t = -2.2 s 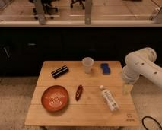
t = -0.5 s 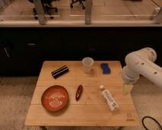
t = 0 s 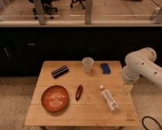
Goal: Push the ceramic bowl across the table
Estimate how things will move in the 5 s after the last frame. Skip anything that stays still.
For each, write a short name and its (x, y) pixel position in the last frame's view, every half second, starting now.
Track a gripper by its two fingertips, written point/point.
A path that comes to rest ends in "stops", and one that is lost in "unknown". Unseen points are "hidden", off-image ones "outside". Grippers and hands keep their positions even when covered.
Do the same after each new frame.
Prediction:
robot's right gripper: (125, 93)/(120, 74) (116, 92)/(111, 74) (111, 91)/(105, 74) (102, 91)/(95, 74) (95, 92)/(87, 76) (90, 93)/(81, 78) (87, 95)/(78, 80) (85, 95)/(75, 81) (83, 95)/(73, 81) (82, 95)/(72, 82) (80, 95)/(72, 84)

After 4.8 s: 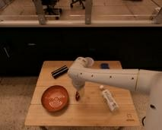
robot's right gripper: (80, 95)/(73, 84) (79, 94)/(73, 85) (76, 91)/(75, 89) (76, 92)/(75, 90) (76, 93)/(75, 91) (77, 94)/(76, 92) (77, 95)/(76, 94) (78, 96)/(77, 94) (78, 96)/(77, 95) (77, 97)/(76, 95) (76, 97)/(75, 95)

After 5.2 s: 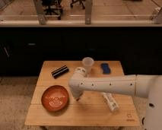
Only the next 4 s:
red-brown ceramic bowl: (55, 98) (55, 98) (55, 98) (55, 98) (55, 98) (55, 99) (54, 99) (52, 99) (51, 99)
robot's right gripper: (74, 97)/(73, 95) (74, 96)/(73, 95) (73, 96)/(72, 95) (72, 96)/(71, 94) (71, 95)/(70, 94) (70, 96)/(69, 94) (69, 95)/(68, 94) (67, 95)/(66, 94) (66, 95)/(65, 94)

